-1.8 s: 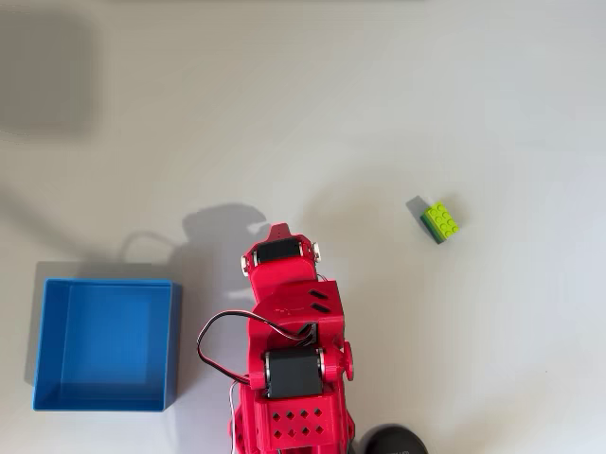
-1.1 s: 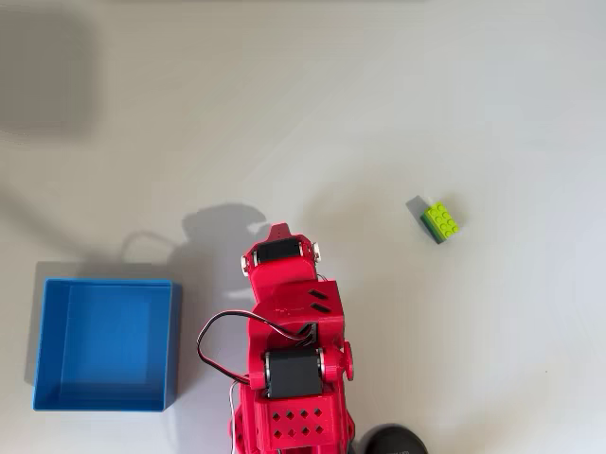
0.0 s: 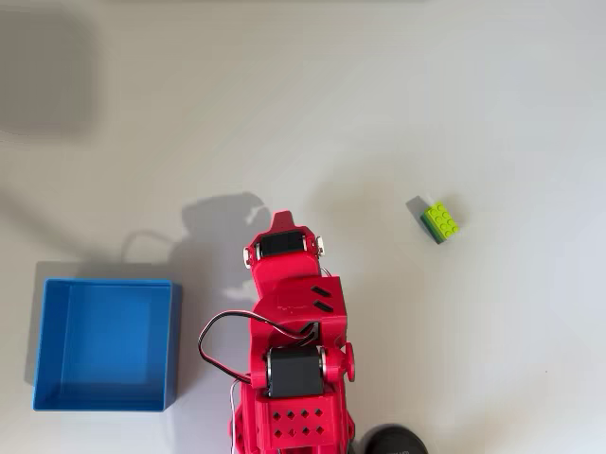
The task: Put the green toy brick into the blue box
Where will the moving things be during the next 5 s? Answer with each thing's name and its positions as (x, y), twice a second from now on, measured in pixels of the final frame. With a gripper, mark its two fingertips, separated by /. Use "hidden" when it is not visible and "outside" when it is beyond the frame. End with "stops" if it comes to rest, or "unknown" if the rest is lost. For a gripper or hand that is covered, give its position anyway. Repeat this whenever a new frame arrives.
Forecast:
red robot gripper: (282, 213)/(283, 221) (322, 222)/(321, 232) (376, 225)/(373, 234) (430, 229)/(424, 236) (463, 220)/(454, 229) (493, 196)/(454, 233) (501, 180)/(442, 238) (488, 192)/(430, 243) (463, 209)/(430, 236) (458, 207)/(438, 224) (447, 187)/(431, 207)

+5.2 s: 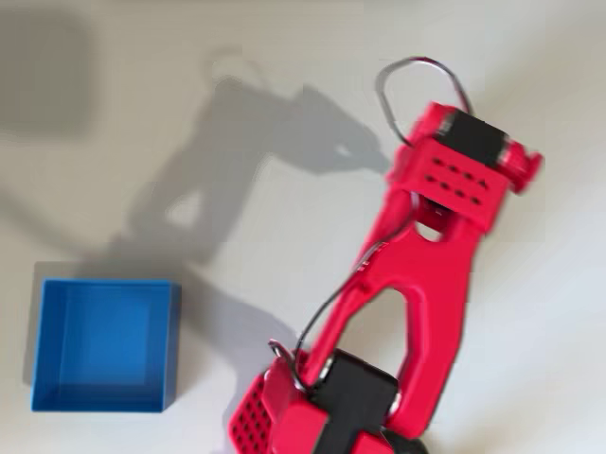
green toy brick: hidden hidden hidden (80, 262) (74, 312) (103, 307) (109, 306) stops
red robot gripper: (436, 178)/(422, 200) (284, 170)/(286, 193) (131, 203)/(147, 223) (63, 254)/(87, 271) (48, 308)/(81, 324) (33, 308)/(89, 331) (88, 264)/(132, 284) (161, 210)/(184, 224) (234, 155)/(236, 165) (254, 182)/(255, 191) (273, 210)/(274, 218)

